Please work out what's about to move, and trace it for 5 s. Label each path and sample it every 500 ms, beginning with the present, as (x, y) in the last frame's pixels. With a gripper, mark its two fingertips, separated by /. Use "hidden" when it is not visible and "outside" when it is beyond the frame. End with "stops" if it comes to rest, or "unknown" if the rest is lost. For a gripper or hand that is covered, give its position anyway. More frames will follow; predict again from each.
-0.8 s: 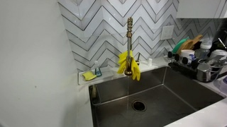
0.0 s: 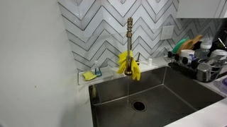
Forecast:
gripper: outside outside outside outside outside (213, 52)/(199, 47) (210, 52)/(197, 47) (176, 49)/(168, 42) (157, 51)/(151, 45) (150, 52)/(144, 47) (146, 53)/(141, 48)

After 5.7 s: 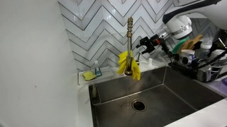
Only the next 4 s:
gripper: (142, 54)/(136, 48) (140, 54)/(135, 48) (139, 54)/(134, 48) (138, 53)/(134, 47) (145, 48)/(139, 42) (160, 39)/(152, 34) (182, 32)/(173, 29) (213, 28)/(201, 27) outside/(223, 25)

